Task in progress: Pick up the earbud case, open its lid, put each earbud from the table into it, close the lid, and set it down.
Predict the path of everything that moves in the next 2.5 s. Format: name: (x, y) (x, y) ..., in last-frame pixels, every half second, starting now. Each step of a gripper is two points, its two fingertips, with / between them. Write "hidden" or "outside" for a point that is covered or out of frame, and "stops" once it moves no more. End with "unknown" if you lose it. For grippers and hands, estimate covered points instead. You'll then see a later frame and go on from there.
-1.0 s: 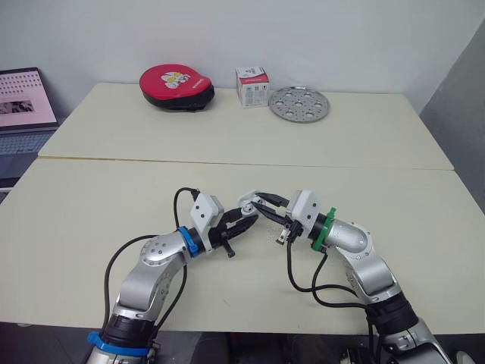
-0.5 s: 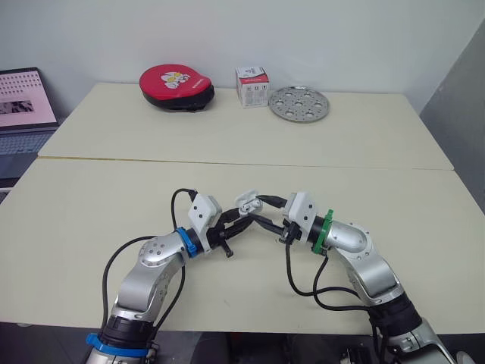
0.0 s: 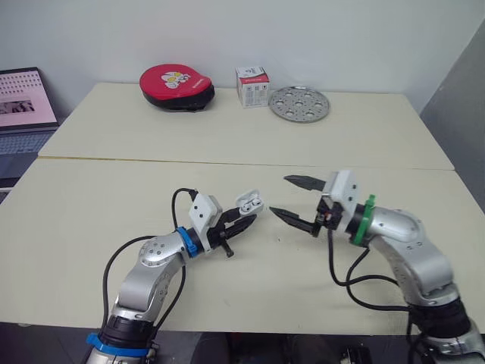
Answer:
white earbud case: (249, 203) (298, 233) (304, 237) (298, 235) (290, 236) (285, 237)
white earbud: (256, 202) (304, 235) (312, 241) hidden hidden hidden
white earbud: (246, 208) (291, 235) (299, 240) hidden hidden hidden
left gripper: (249, 207)/(257, 215) (296, 236)/(299, 248) (301, 238)/(305, 251) (283, 232)/(288, 246) (244, 226)/(253, 248) (220, 223)/(231, 249)
right gripper: (283, 177)/(268, 207) (321, 192)/(320, 199) (301, 226)/(300, 229) (310, 235)/(308, 245) (324, 226)/(322, 255) (332, 221)/(330, 262)

